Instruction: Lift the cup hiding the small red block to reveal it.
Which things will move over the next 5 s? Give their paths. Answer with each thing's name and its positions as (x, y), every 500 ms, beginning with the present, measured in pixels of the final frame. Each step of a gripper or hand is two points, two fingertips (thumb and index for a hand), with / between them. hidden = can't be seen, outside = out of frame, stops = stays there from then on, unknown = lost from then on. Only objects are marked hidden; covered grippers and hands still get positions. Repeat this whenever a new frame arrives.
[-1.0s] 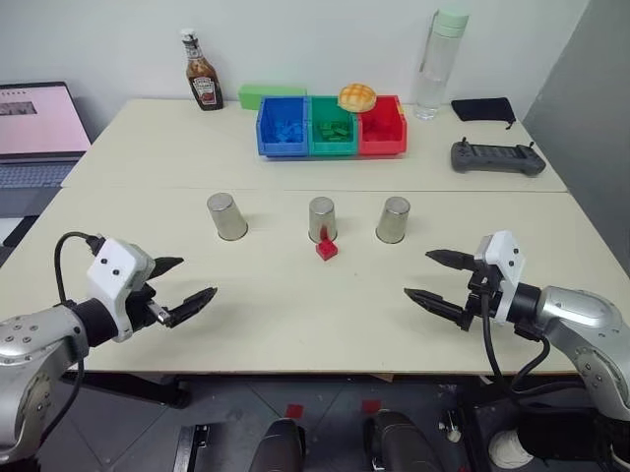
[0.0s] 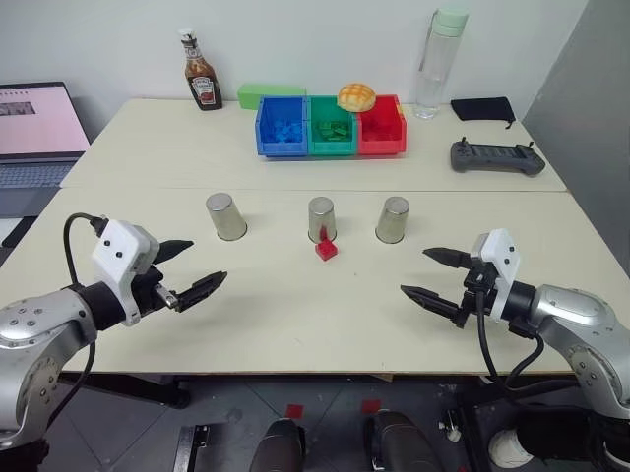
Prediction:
steel cup: (322, 219) (322, 219) (322, 219) (322, 219) (326, 236) (315, 223) (234, 216) stops
steel cup: (226, 216) (226, 216) (226, 216) (226, 216) (226, 216) (239, 217) (319, 218) stops
left gripper: (194, 243)/(227, 272) (202, 242)/(235, 272) (203, 243)/(236, 272) (204, 246)/(236, 275) (203, 247)/(235, 276) (202, 247)/(234, 276) (201, 246)/(234, 275) (193, 239)/(228, 265) (173, 223)/(213, 242) (205, 210)/(239, 222) (219, 208)/(255, 217)
right gripper: (422, 252)/(400, 286) (421, 251)/(399, 285) (421, 253)/(398, 287) (420, 254)/(398, 287) (420, 254)/(398, 288) (420, 255)/(397, 288) (415, 254)/(392, 288) (406, 245)/(383, 280) (375, 242)/(354, 277) (371, 248)/(352, 285) (369, 249)/(351, 287)
hand on the left: outside outside outside outside outside (225, 219)/(201, 204) (321, 233)/(300, 222) outside outside outside outside
hand on the right: outside outside outside (338, 224)/(300, 207) (340, 237)/(308, 233) (324, 225)/(297, 221) (284, 207)/(253, 199) (553, 147)/(537, 138) outside outside outside

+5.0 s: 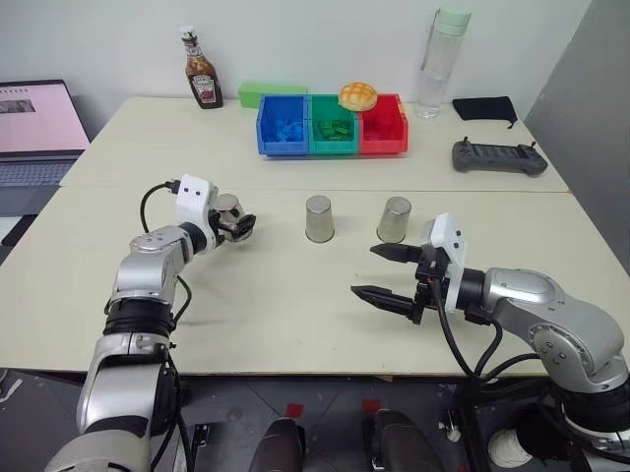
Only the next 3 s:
steel cup: (232, 217) (232, 217) (227, 198) (171, 217) (165, 229) stops
left gripper: (219, 207)/(256, 216) (222, 209)/(254, 217) (219, 194)/(251, 200) (163, 210)/(195, 215) (160, 223)/(194, 230) (154, 221)/(193, 232) (154, 220)/(194, 236)
right gripper: (369, 249)/(350, 287) (369, 248)/(349, 287) (369, 244)/(349, 284) (368, 238)/(348, 277) (366, 239)/(346, 279) (369, 238)/(350, 278) (372, 236)/(354, 277)

